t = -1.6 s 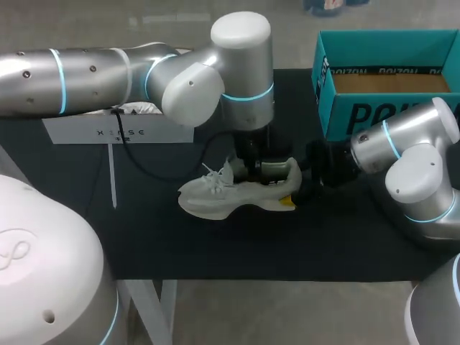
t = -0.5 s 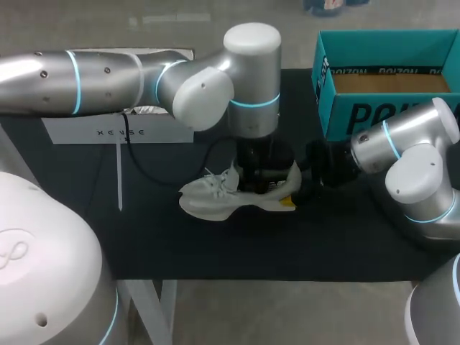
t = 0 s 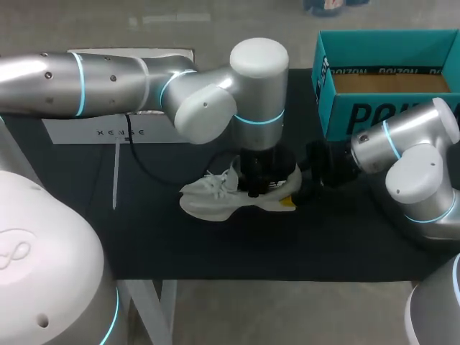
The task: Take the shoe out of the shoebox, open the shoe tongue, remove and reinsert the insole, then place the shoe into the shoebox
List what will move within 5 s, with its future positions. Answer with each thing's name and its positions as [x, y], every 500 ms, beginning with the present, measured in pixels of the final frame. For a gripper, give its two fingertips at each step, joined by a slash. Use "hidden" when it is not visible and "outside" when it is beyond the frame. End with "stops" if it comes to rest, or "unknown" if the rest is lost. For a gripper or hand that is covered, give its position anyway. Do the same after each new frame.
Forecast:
blue and black insole: hidden hidden hidden hidden [241, 185] [246, 177] [260, 167] [268, 158] [284, 138] [297, 108] [299, 108]
robot's left gripper: [256, 191]/[255, 203] [249, 194]/[250, 200] [251, 199]/[251, 200] [251, 195]/[251, 195] [239, 185]/[239, 186] [240, 177]/[240, 177] [263, 162]/[263, 162] [266, 155]/[266, 155] [279, 134]/[279, 134] [286, 106]/[286, 106] [286, 107]/[286, 107]

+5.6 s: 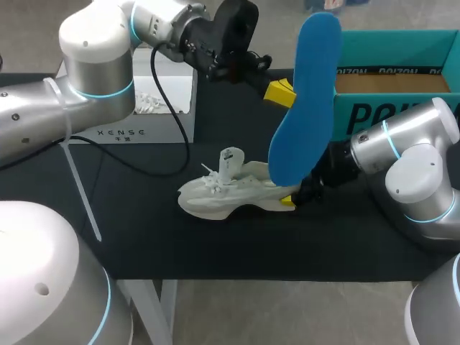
blue and black insole: [307, 103] [308, 111] [295, 118] [283, 121] stops
robot's left gripper: [293, 101]/[292, 101] [291, 108]/[291, 108] [275, 120]/[275, 120] [259, 120]/[259, 121] stops
robot's right gripper: [282, 203]/[281, 180] [282, 203]/[281, 180] [282, 203]/[281, 180] [282, 203]/[281, 180] [282, 203]/[281, 180] [282, 203]/[281, 180] [286, 202]/[288, 176] [295, 194]/[296, 167] [299, 191]/[299, 164] [303, 182]/[301, 154] [292, 180]/[289, 152]

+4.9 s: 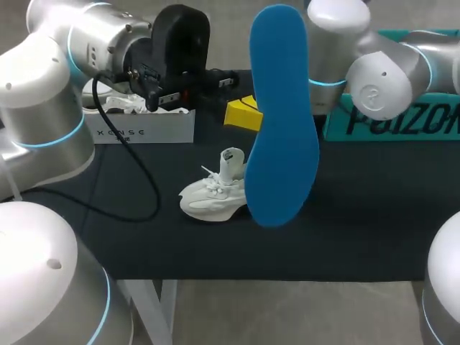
white sneaker: [241, 189] [241, 189] [241, 189] [241, 189] [241, 189] [241, 189] [239, 183] [236, 171] [241, 153] [250, 144] [269, 143]
robot's right gripper: [294, 180]/[290, 152] [290, 180]/[286, 151] [290, 180]/[286, 152] [282, 172]/[278, 144] [270, 169]/[265, 141] [259, 176]/[256, 155] [258, 168]/[258, 166] [251, 154]/[251, 153] [260, 147]/[261, 145] [260, 146]/[261, 145] [273, 143]/[274, 143]

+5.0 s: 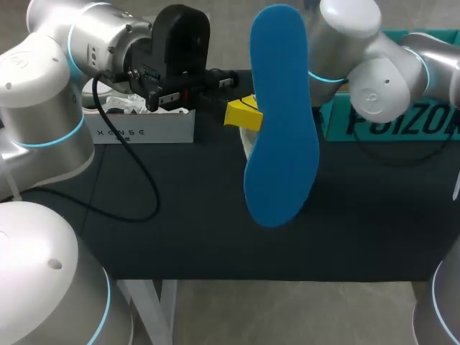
white sneaker: [269, 143] [262, 157] [255, 165] stops
blue and black insole: [282, 121] [282, 121] [282, 121] [282, 121] [282, 121] [282, 121] [282, 121] [279, 117] [267, 101] [265, 106] [259, 101]
robot's left gripper: [260, 120]/[260, 120] [260, 120]/[260, 120] [260, 120]/[260, 120] [260, 120]/[260, 121] [260, 120]/[260, 120] [260, 120]/[260, 121] [260, 120]/[260, 121] [261, 122]/[260, 122] [248, 103]/[248, 103] [244, 109]/[244, 110] [242, 107]/[242, 107]
robot's right gripper: [273, 143]/[274, 143] [270, 157]/[272, 157] [263, 164]/[264, 165] [255, 152]/[271, 155] [262, 135]/[294, 139] [260, 112]/[291, 123] [291, 56]/[312, 83] [309, 37]/[318, 69] [316, 41]/[324, 75] [318, 45]/[324, 78] [318, 48]/[324, 82]

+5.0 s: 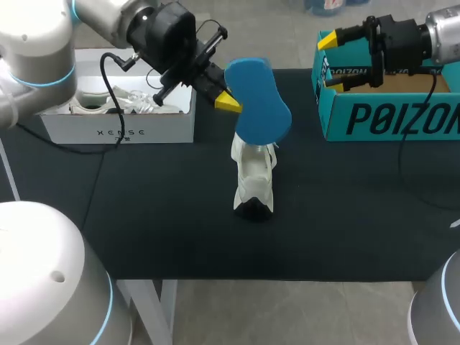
blue and black insole: [259, 101] [254, 93] [257, 91] [265, 89] [276, 89] [293, 84] [302, 87] [302, 97] [290, 109] [285, 109] [283, 111]
robot's left gripper: [242, 107]/[242, 107] [240, 94]/[239, 94] [241, 92]/[241, 92] [249, 89]/[248, 90] [261, 91]/[261, 91] [282, 86]/[282, 86] [290, 90]/[290, 90] [282, 84]/[257, 103] [290, 59]/[249, 77] [289, 57]/[246, 70] [283, 62]/[239, 71]
robot's right gripper: [318, 48]/[324, 82] [319, 52]/[325, 86] [317, 51]/[321, 86] [310, 50]/[312, 79] [303, 53]/[305, 77] [300, 60]/[301, 74] [299, 66]/[299, 68] [297, 76]/[298, 78] [285, 89]/[286, 91] [278, 90]/[279, 92] [276, 93]/[277, 95]

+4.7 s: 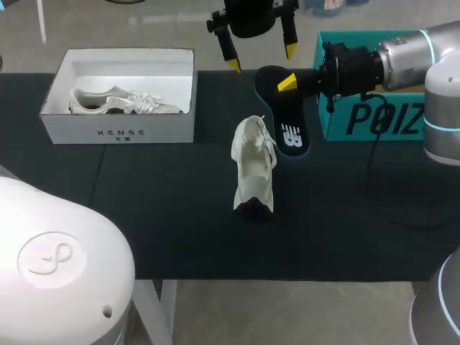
blue and black insole: [285, 109] [282, 112] [283, 114] [289, 109] [291, 108] [294, 105] [298, 95] [293, 95] [290, 95] [291, 95] [285, 97]
robot's left gripper: [285, 57]/[241, 69] [285, 62]/[241, 71] [302, 44]/[258, 59] [291, 32]/[251, 58] [265, 28]/[238, 66] [264, 32]/[243, 73] [257, 44]/[243, 84] [265, 56]/[260, 79] [279, 68]/[276, 79] [276, 75]/[276, 77] [272, 74]/[272, 76]
robot's right gripper: [278, 89]/[279, 91] [276, 92]/[276, 94] [277, 94]/[277, 96] [282, 88]/[282, 90] [286, 86]/[286, 88] [286, 82]/[286, 84] [291, 71]/[291, 74] [284, 71]/[284, 74] [282, 72]/[282, 74] [283, 71]/[282, 73] [305, 60]/[305, 78]

